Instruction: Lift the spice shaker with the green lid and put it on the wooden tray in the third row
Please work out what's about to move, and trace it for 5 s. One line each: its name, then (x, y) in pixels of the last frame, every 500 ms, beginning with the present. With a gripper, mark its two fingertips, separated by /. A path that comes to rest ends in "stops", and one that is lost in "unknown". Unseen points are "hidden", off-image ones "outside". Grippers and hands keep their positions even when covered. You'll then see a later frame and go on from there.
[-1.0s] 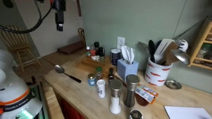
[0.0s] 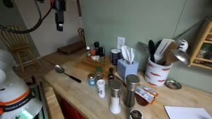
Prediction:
gripper: (61, 31)/(59, 31) (64, 31)/(61, 30) (75, 34)/(70, 34) (82, 46)/(76, 43) (87, 57)/(82, 53) (91, 65)/(86, 59) (96, 68)/(91, 62) (98, 71)/(94, 65) (99, 73)/(96, 67) (100, 73)/(98, 68) (101, 72)/(99, 68)

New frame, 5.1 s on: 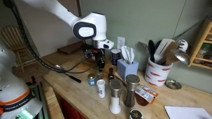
spice shaker with green lid: (99, 73) (98, 63) (98, 55) (102, 56) (104, 57) stops
gripper: (101, 71)/(99, 68) (99, 60)/(97, 57) (99, 50)/(96, 48) (102, 50)/(100, 48) (105, 54)/(103, 52) (105, 55)/(103, 53) (106, 55)/(104, 52) (106, 56)/(104, 53) (107, 57)/(105, 54) (107, 57)/(104, 54) (107, 56)/(104, 53)

